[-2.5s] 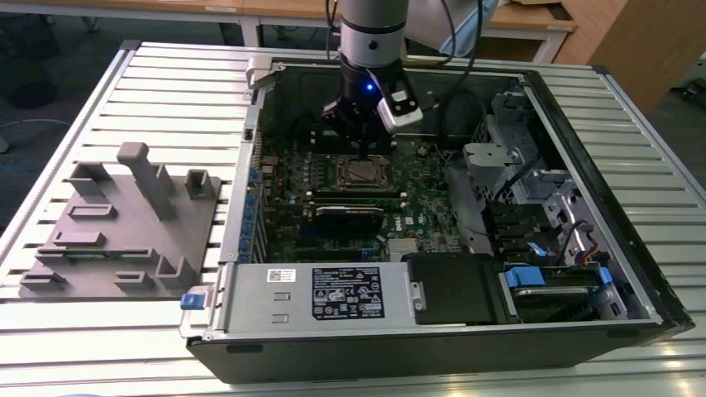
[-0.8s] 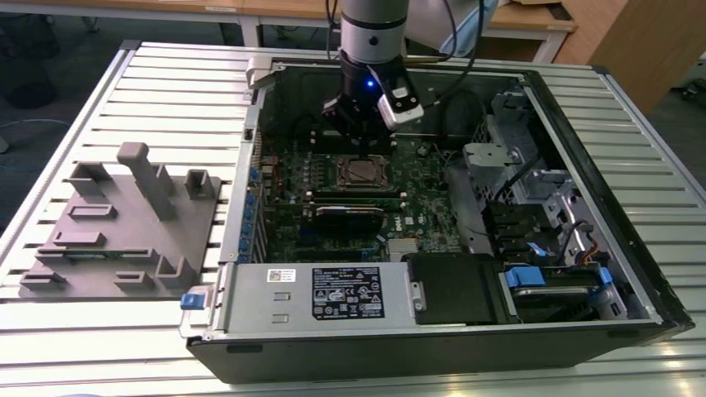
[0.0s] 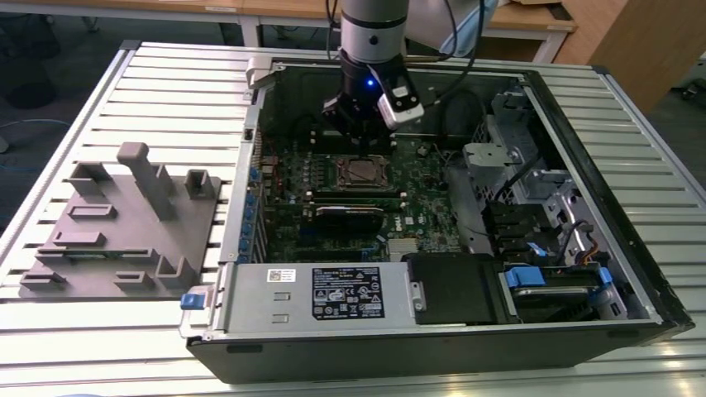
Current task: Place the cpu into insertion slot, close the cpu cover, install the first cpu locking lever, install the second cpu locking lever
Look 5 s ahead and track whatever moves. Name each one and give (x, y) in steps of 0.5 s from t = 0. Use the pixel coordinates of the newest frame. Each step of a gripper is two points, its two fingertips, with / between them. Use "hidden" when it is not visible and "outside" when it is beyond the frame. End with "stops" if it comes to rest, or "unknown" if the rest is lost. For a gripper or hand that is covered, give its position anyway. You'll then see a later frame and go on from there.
gripper: (363, 156)/(363, 156) (363, 155)/(363, 155) (363, 155)/(363, 155) (363, 156)/(363, 156) (363, 157)/(363, 157) (364, 160)/(364, 160) (365, 163)/(365, 163) (366, 167)/(366, 167) (366, 169)/(366, 169) stops

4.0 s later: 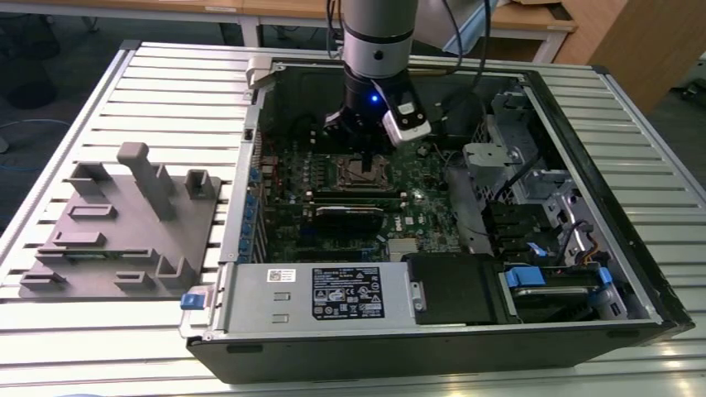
gripper: (366, 169)/(366, 169) (366, 171)/(366, 171) (367, 173)/(367, 173) (367, 175)/(367, 175) (367, 177)/(367, 177) (366, 178)/(366, 178) (365, 179)/(365, 179) (363, 181)/(363, 181) (360, 182)/(360, 182) (357, 183)/(357, 183) (355, 185)/(355, 185)

